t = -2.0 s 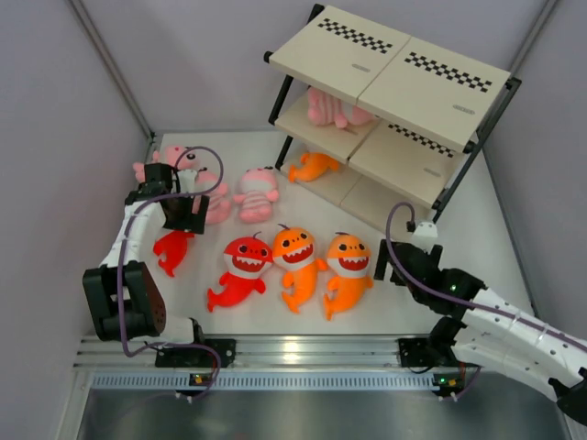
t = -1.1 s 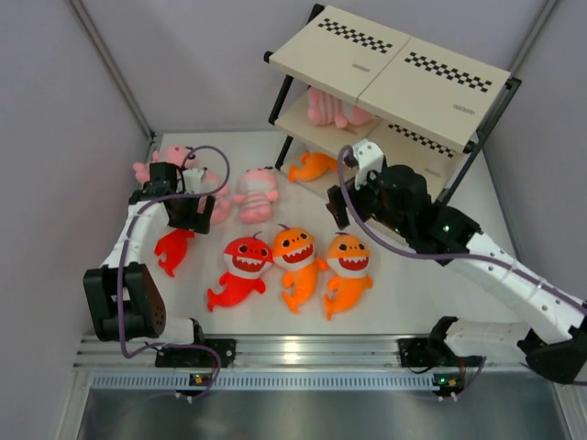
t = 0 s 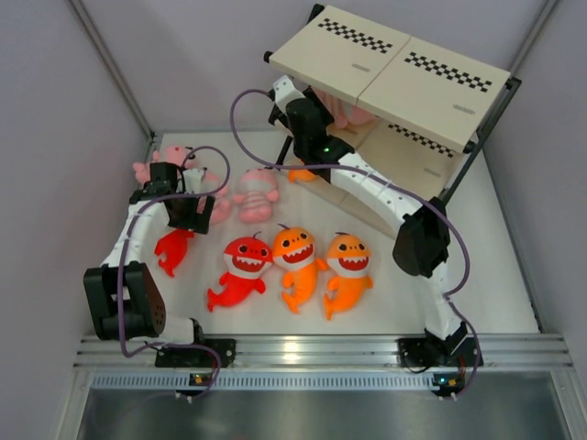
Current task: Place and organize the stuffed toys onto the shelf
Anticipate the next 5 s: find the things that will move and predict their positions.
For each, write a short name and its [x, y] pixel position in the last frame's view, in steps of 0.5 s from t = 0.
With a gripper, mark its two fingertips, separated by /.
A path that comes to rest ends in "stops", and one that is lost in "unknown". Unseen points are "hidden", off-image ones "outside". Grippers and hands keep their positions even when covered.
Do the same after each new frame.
pink striped plush: [341, 104] [337, 106] [326, 104] [328, 105] [330, 106] stops
pink striped plush: [210, 195] [210, 195] [210, 195] [210, 195] [210, 195] [205, 179] [199, 163] [227, 165] [247, 184] [252, 184] [312, 183]
robot's left gripper: [179, 223]/[208, 230] [179, 223]/[208, 230] [179, 218]/[208, 226] [181, 217]/[209, 226] [183, 208]/[210, 218] [201, 215]/[212, 220] [203, 201]/[203, 201] [233, 197]/[233, 197] [245, 209]/[245, 209] [248, 208]/[248, 208] [223, 188]/[246, 206]
robot's right gripper: [305, 117]/[320, 106] [313, 123]/[314, 123] [310, 134]/[311, 134] [318, 129]/[319, 127] [321, 143]/[326, 119] [321, 153]/[329, 118] [308, 153]/[323, 114] [244, 207]/[251, 167] [254, 219]/[260, 182] [251, 197]/[251, 195] [313, 189]/[313, 188]

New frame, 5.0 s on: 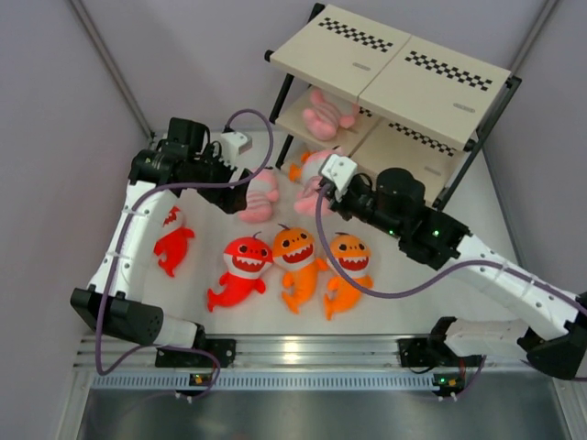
pink striped plush: [330, 109] [330, 109] [330, 109] [325, 107] [319, 99] [320, 101] stops
pink striped plush: [317, 182] [372, 149] [375, 141] [363, 130] [356, 123] [359, 124] [362, 125] stops
pink striped plush: hidden [165, 165] [165, 165] [165, 165] [165, 165] [165, 165] [165, 165] [165, 165] [165, 165] [171, 163] [181, 158]
robot's left gripper: [223, 188]/[246, 206] [221, 193]/[244, 211] [221, 194]/[244, 211] [222, 195]/[244, 212] [222, 195]/[244, 212] [222, 196]/[244, 214] [222, 201]/[244, 218] [219, 202]/[241, 219] [179, 193]/[205, 203] [164, 152]/[192, 160] [179, 164]/[182, 165]
robot's right gripper: [318, 185]/[319, 184] [366, 156]/[367, 155] [376, 145]/[377, 144] [361, 140]/[361, 139] [354, 130]/[355, 130] [351, 138]/[367, 130] [352, 148]/[381, 136] [355, 164]/[388, 149] [348, 186]/[379, 162] [348, 199]/[377, 173] [347, 204]/[376, 178]

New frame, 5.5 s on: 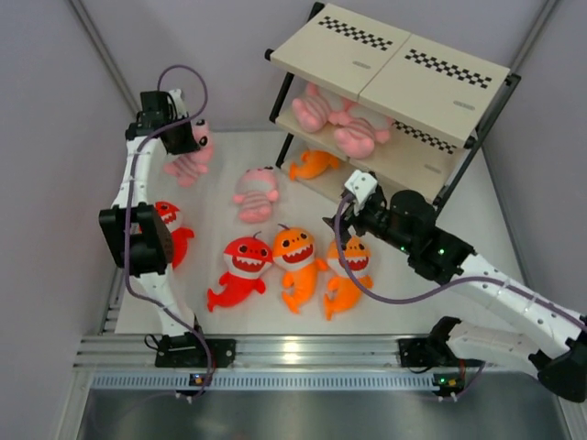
pink striped plush: [191, 154] [206, 170] [211, 176] [226, 180] [255, 183] [289, 188] [343, 188] [408, 168] [420, 159] [411, 155] [402, 150]
robot's left gripper: [197, 149]/[198, 149] [207, 166]/[208, 165] [215, 173]/[215, 173] [216, 174]/[217, 174] [206, 176]/[226, 168] [173, 142]/[207, 144] [177, 146]/[210, 149] [180, 148]/[212, 151] [183, 149]/[215, 152] stops
robot's right gripper: [324, 217]/[345, 189] [233, 236]/[239, 204] [210, 236]/[206, 208] [217, 209]/[216, 208] [231, 210]/[231, 209] [287, 195]/[287, 194] [345, 191]/[345, 190] [396, 177]/[396, 176] [405, 167]/[405, 166] [385, 176]/[385, 175] [397, 165]/[397, 165]

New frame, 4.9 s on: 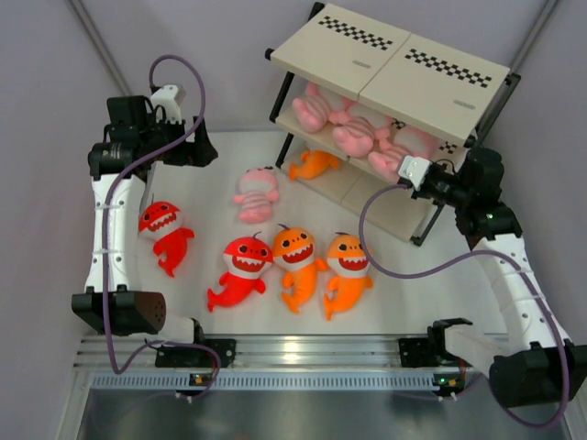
pink striped plush: [404, 150] [397, 142] stops
robot's left gripper: [185, 150]/[216, 153] [181, 146]/[213, 150] [179, 146]/[211, 149] [180, 145]/[212, 150] [185, 170]/[215, 174] [222, 183]/[244, 190] [253, 183]/[254, 184] [235, 173]/[236, 173] [248, 197]/[249, 197] [248, 200]/[249, 201] [248, 198]/[253, 201]
robot's right gripper: [398, 167]/[399, 166] [388, 155]/[388, 154] [388, 159]/[390, 152] [390, 176]/[403, 146] [336, 190]/[351, 161] [292, 230]/[302, 202] [299, 241]/[309, 212] [283, 232]/[290, 203] [248, 256]/[243, 227] [261, 245]/[249, 222] [258, 224]/[258, 223]

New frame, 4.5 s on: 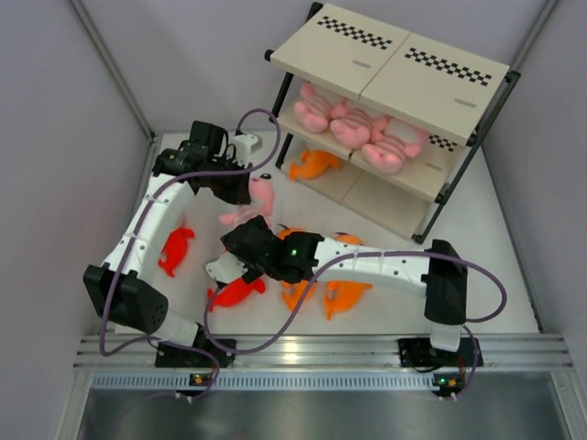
pink striped plush: [253, 205] [257, 204] [320, 225] [361, 210] [419, 189] [429, 181] [434, 163] [433, 163] [436, 159] stops
robot's left gripper: [248, 200]/[249, 201] [246, 197]/[255, 202] [234, 187]/[258, 200] stops
robot's right gripper: [262, 244]/[250, 222] [259, 225]/[259, 224] [326, 236]/[326, 235] [359, 217]/[360, 216] [409, 201]/[410, 200] [422, 198]/[423, 197] [423, 183]/[423, 182] [421, 181]/[421, 180] [428, 176]/[429, 174] [428, 175]/[435, 161] [421, 189]/[440, 155]

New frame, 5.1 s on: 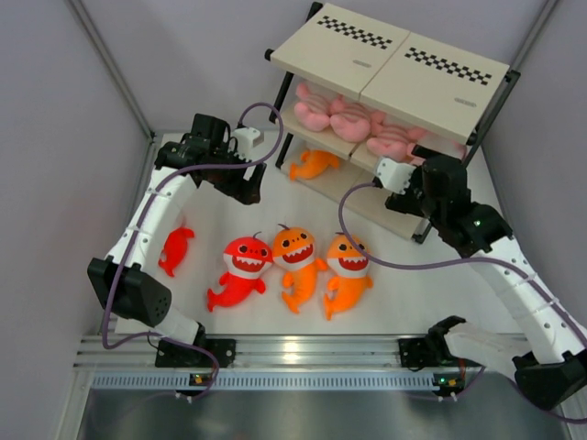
orange shark plush: [348, 273] [348, 273] [348, 272] [349, 270] [353, 238] [355, 211] [357, 195] [365, 184] stops
robot's left gripper: [236, 186]/[259, 200] [232, 203]/[255, 216] [216, 218]/[240, 229] [217, 217]/[241, 228] [218, 216]/[241, 227] [217, 216]/[241, 227] [217, 215]/[241, 227] [217, 215]/[241, 227] [216, 215]/[240, 227] [215, 214]/[239, 226] [213, 219]/[237, 231]
robot's right gripper: [417, 191]/[436, 156] [353, 232]/[363, 193] [340, 324]/[333, 291] [346, 300]/[344, 296] [336, 260]/[336, 260] [335, 217]/[335, 217] [344, 202]/[344, 201] [353, 194]/[353, 193] [347, 194]/[348, 180] [332, 213]/[337, 191] [315, 296]/[304, 273]

